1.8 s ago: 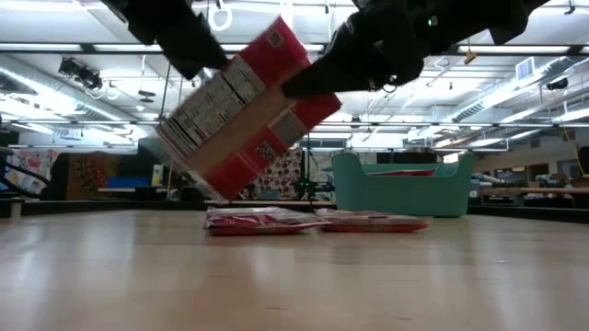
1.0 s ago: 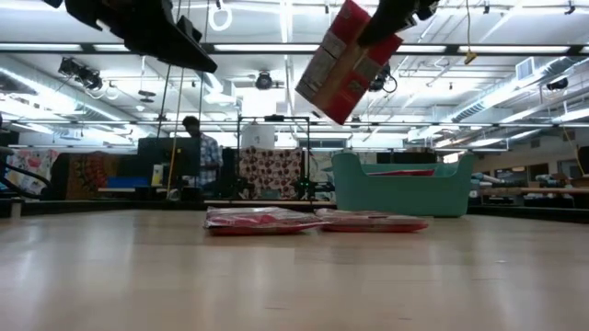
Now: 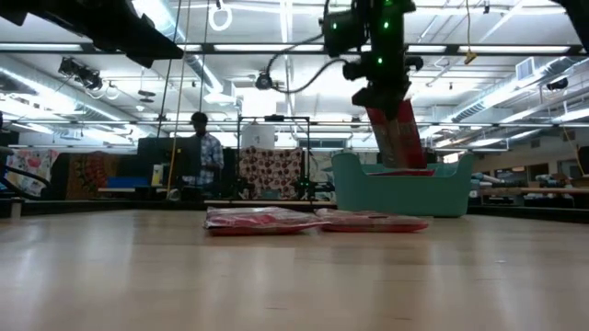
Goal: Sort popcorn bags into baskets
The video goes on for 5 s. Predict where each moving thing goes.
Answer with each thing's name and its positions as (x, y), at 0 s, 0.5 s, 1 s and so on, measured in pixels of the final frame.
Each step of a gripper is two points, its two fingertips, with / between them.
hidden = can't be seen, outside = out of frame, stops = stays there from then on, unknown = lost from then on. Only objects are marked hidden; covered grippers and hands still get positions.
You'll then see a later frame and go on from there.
red popcorn bag: (398, 137) (387, 162) (391, 166) (394, 168) stops
red popcorn bag: (264, 221) (264, 221) (264, 221) (264, 221) (264, 221) (264, 221) (264, 221) (264, 221) (269, 221) (271, 216) (274, 179)
robot's left gripper: (183, 53)/(178, 49) (183, 54)/(178, 49) (187, 71)/(182, 67) (197, 109)/(192, 107) (209, 110)/(204, 107) (214, 125)/(209, 124) (214, 168)/(206, 172) (232, 188)/(207, 207) (241, 205)/(215, 228) (226, 220)/(225, 221) (232, 182)/(232, 182)
robot's right gripper: (391, 118)/(392, 117) (360, 156)/(365, 153) (345, 144)/(355, 140) (365, 135)/(372, 134) (374, 170)/(379, 163) (382, 152)/(388, 146) (373, 130)/(380, 128) (363, 110)/(369, 109) (359, 96)/(366, 96) (357, 109)/(360, 112) (324, 90)/(322, 91)

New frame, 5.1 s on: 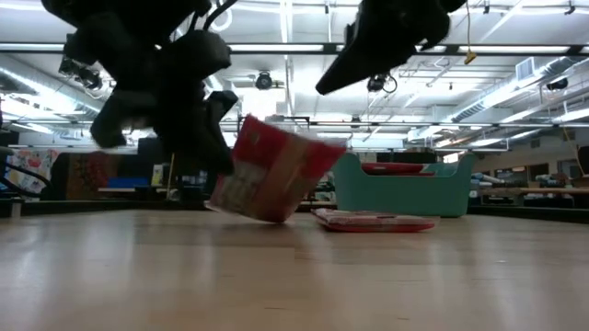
red popcorn bag: (274, 170) (285, 151) (295, 133) (313, 127) (340, 114) (360, 89) (368, 83) (382, 85) (398, 86) (410, 90) (409, 102)
robot's left gripper: (235, 170)/(235, 170) (252, 136)/(252, 136) (264, 112)/(264, 112) (265, 114)/(260, 109) (243, 78)/(238, 73) (225, 62)/(219, 56) (206, 53)/(199, 47) (205, 55)/(198, 48) (204, 57)/(198, 50) (202, 60)/(196, 53) (201, 62)/(194, 56)
robot's right gripper: (320, 90)/(318, 90) (311, 84)/(309, 84) (316, 91)/(314, 90) (323, 99)/(322, 99) (342, 88)/(341, 87) (362, 58)/(362, 57) (366, 60)/(367, 59) (374, 66)/(375, 65) (399, 70)/(400, 68) (403, 77)/(404, 75) (418, 81)/(419, 79)

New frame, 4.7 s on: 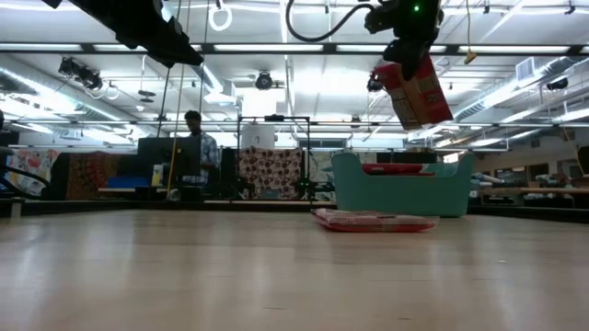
red popcorn bag: (413, 93) (406, 109) (400, 125) (393, 141) (387, 150) (382, 154) (391, 160) stops
robot's left gripper: (201, 62)/(195, 55) (202, 63)/(196, 57) (202, 63)/(196, 57) (202, 63)/(196, 57) (201, 64)/(195, 58) (200, 67)/(193, 61) (199, 67)/(193, 61) (197, 72)/(191, 67) (203, 108)/(197, 104) (208, 118)/(202, 115) (209, 117)/(202, 115)
robot's right gripper: (407, 80)/(408, 78) (424, 90)/(426, 88) (404, 100)/(406, 99) (384, 124)/(386, 124) (370, 138)/(377, 136) (355, 135)/(366, 135) (343, 132)/(353, 133) (345, 126)/(352, 128) (364, 144)/(365, 146) (373, 175)/(373, 175) (383, 196)/(383, 189)

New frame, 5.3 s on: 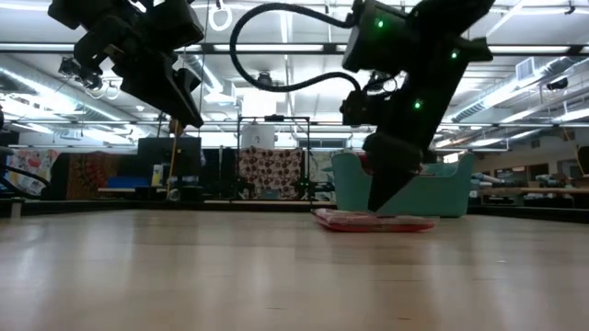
red popcorn bag: (375, 222) (359, 226) (363, 230) (364, 232) (364, 232) (364, 232) (364, 232) (364, 232) (365, 232) (367, 231) (346, 213)
robot's left gripper: (202, 124)/(195, 122) (202, 122)/(194, 119) (208, 112)/(201, 108) (218, 103)/(211, 98) (227, 118)/(220, 114) (251, 127)/(244, 124) (280, 127)/(273, 126) (283, 175)/(271, 182) (307, 207)/(278, 235) (301, 221)/(288, 234) (293, 215)/(292, 215)
robot's right gripper: (373, 208)/(378, 202) (357, 217)/(355, 217) (354, 181)/(348, 181) (442, 188)/(431, 185) (444, 149)/(439, 148) (449, 152)/(446, 153) (450, 153)/(446, 154) (445, 150)/(442, 152) (432, 143)/(430, 146) (406, 119)/(403, 125) (392, 136)/(387, 140)

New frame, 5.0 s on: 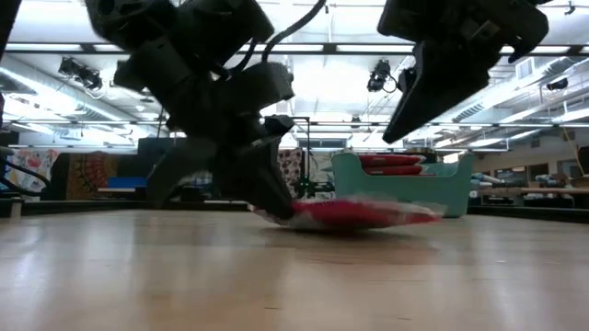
red popcorn bag: (346, 213) (324, 199) (352, 166) (371, 146) (377, 145) (383, 144) (391, 123) (400, 98) (413, 81) (419, 83) (405, 91)
robot's left gripper: (293, 215)/(292, 215) (290, 194)/(290, 194) (318, 152)/(318, 152) (330, 125)/(330, 124) (297, 116)/(292, 110) (282, 73)/(275, 67) (250, 98)/(241, 93) (219, 61)/(212, 55) (199, 60)/(193, 54) (189, 68)/(182, 60) (191, 68)/(186, 61)
robot's right gripper: (392, 136)/(387, 140) (359, 122)/(356, 125) (368, 109)/(360, 108) (377, 123)/(372, 118) (384, 131)/(383, 129) (398, 128)/(397, 126) (409, 95)/(408, 93) (404, 69)/(403, 67) (417, 57)/(417, 55) (430, 63)/(431, 61) (417, 74)/(417, 72)

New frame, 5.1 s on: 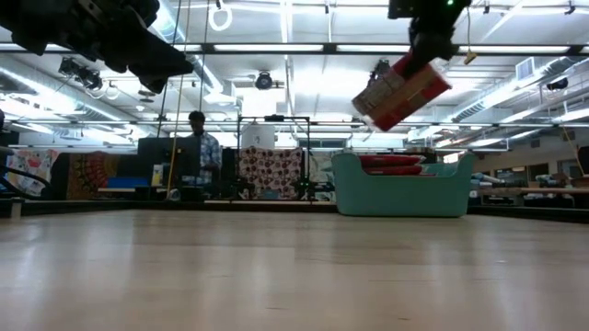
red popcorn bag: (402, 93) (399, 120) (396, 147) (395, 154) stops
robot's left gripper: (193, 67)/(187, 60) (193, 69)/(188, 62) (192, 72)/(187, 65) (179, 42)/(173, 34) (152, 44)/(145, 35) (143, 41)/(143, 40) stops
robot's right gripper: (407, 76)/(407, 74) (383, 109)/(383, 107) (399, 138)/(398, 134) (408, 118)/(411, 116) (388, 107)/(394, 112) (404, 107)/(407, 117) (412, 120)/(416, 131) stops

